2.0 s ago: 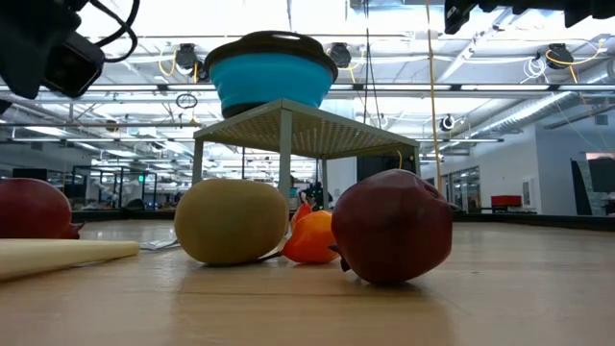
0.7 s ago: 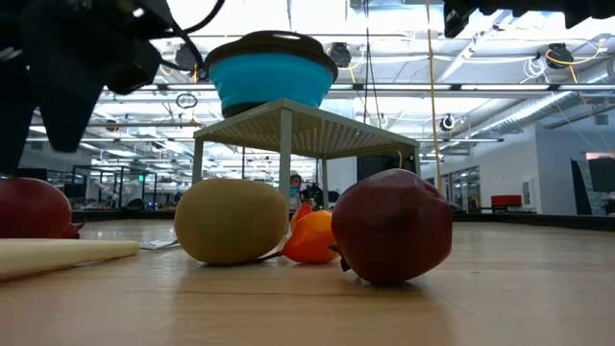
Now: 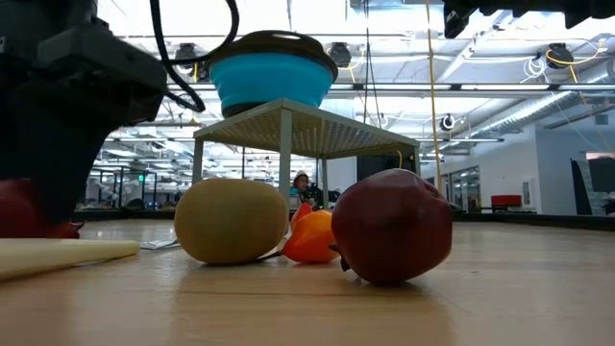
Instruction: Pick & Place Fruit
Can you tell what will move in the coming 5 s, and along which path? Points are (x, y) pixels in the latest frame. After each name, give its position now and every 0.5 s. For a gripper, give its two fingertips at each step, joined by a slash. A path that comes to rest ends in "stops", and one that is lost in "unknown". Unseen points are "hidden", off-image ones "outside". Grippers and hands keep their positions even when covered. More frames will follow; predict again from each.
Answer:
red pomegranate: (27, 214) (25, 214) (19, 206) (13, 197) (7, 148) (2, 76) (0, 68) (35, 66) (116, 34) hidden hidden
left gripper: (55, 223)/(0, 227) (38, 237)/(5, 231) (35, 227)/(3, 221) (31, 217)/(1, 212) (27, 164)/(0, 164) (15, 87)/(0, 93) (3, 78)/(0, 85) (47, 74)/(28, 76) (133, 32)/(104, 41) outside outside

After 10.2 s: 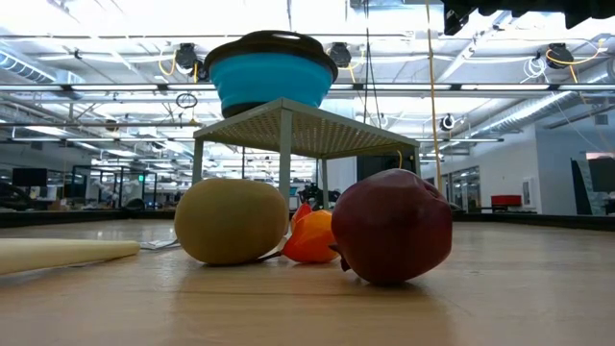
red pomegranate: hidden hidden (266, 1) (263, 16) (263, 41) (260, 67) (260, 79) hidden hidden hidden hidden
left gripper: outside outside (283, 2)/(262, 16) (281, 14)/(257, 29) (277, 38)/(254, 50) (273, 64)/(250, 74) (273, 76)/(250, 85) (278, 70)/(244, 86) (274, 51)/(244, 69) (271, 32)/(243, 52) outside

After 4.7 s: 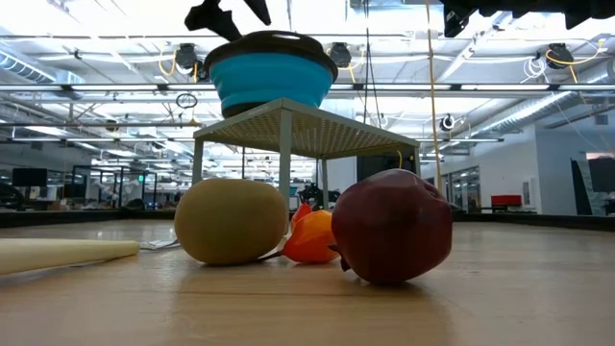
left gripper: (269, 24)/(243, 45) outside outside outside (77, 35)/(13, 18) (72, 81)/(22, 99) (12, 121)/(0, 135) (7, 151)/(0, 161) (1, 181)/(0, 187) outside outside

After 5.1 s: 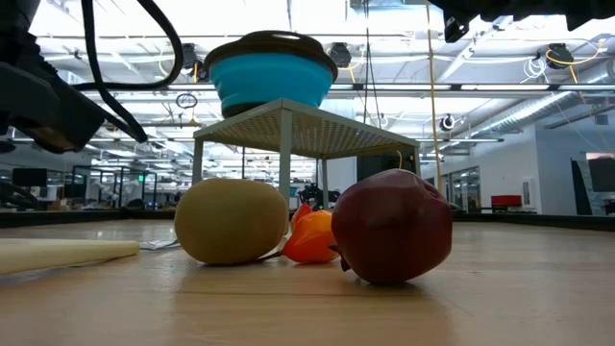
orange-red pear: hidden hidden hidden (43, 82) (109, 59) (155, 55) (184, 51) (198, 36) (233, 1) (262, 8) (280, 12)
left gripper: outside outside (0, 159)/(0, 161) (51, 86)/(35, 98) (117, 59)/(101, 80) (157, 60)/(154, 68) (181, 63)/(187, 56) (200, 42)/(199, 53) (238, 1)/(237, 5) (271, 8)/(266, 19) (286, 27)/(278, 41)

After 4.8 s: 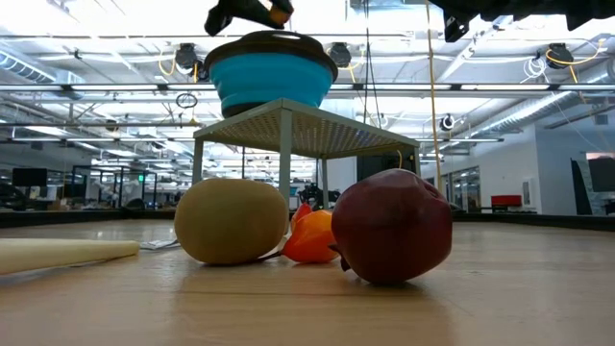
left gripper: (291, 12)/(283, 28) (279, 50)/(270, 60) (269, 66)/(259, 74) (268, 73)/(257, 79) (266, 80)/(254, 85) (272, 78)/(246, 88) (272, 52)/(247, 64) (267, 19)/(251, 34) (258, 3)/(248, 19) (255, 2)/(245, 17) (255, 0)/(246, 12)

